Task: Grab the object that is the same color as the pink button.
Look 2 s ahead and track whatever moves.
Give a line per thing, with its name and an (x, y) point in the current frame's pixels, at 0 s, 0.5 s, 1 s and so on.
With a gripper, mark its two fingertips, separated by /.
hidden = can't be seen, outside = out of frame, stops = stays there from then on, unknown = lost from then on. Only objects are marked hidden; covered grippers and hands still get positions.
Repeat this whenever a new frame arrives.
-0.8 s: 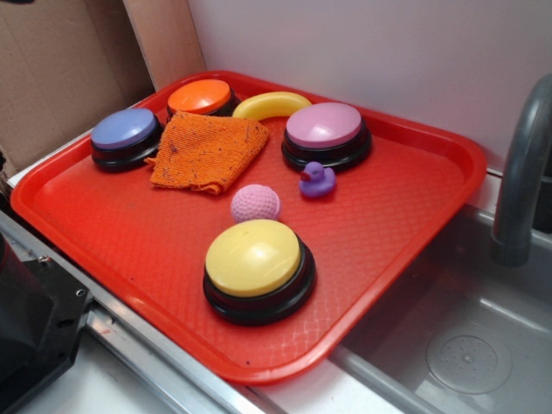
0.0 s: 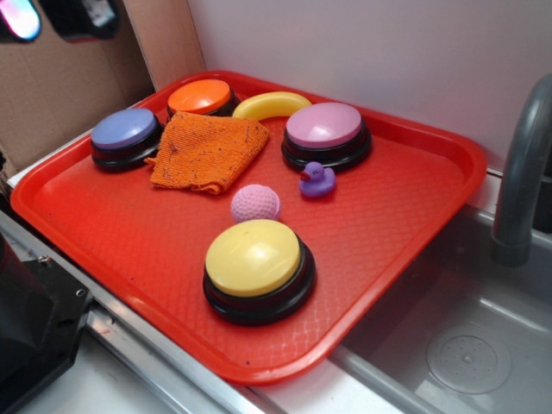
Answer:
pink crocheted ball: (255, 205) (255, 205) (254, 207) (248, 208) (242, 205)
robot's right gripper: (41, 43)/(104, 36) (167, 121)/(241, 107) (237, 195)/(307, 192) (233, 214)/(299, 214) (236, 211)/(281, 211)

